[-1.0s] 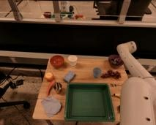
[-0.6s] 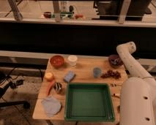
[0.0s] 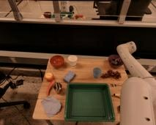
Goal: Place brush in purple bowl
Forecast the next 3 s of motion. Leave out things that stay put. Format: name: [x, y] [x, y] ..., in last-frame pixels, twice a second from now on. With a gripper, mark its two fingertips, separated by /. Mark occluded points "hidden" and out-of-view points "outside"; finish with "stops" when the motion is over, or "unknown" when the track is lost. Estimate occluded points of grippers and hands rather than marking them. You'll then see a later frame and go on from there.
robot's right gripper: [123, 56]/[123, 55] [124, 55]/[124, 55] [124, 56]/[124, 55] [124, 56]/[123, 55] [123, 56]/[123, 55] [124, 58]/[122, 53] [125, 62]/[122, 49]

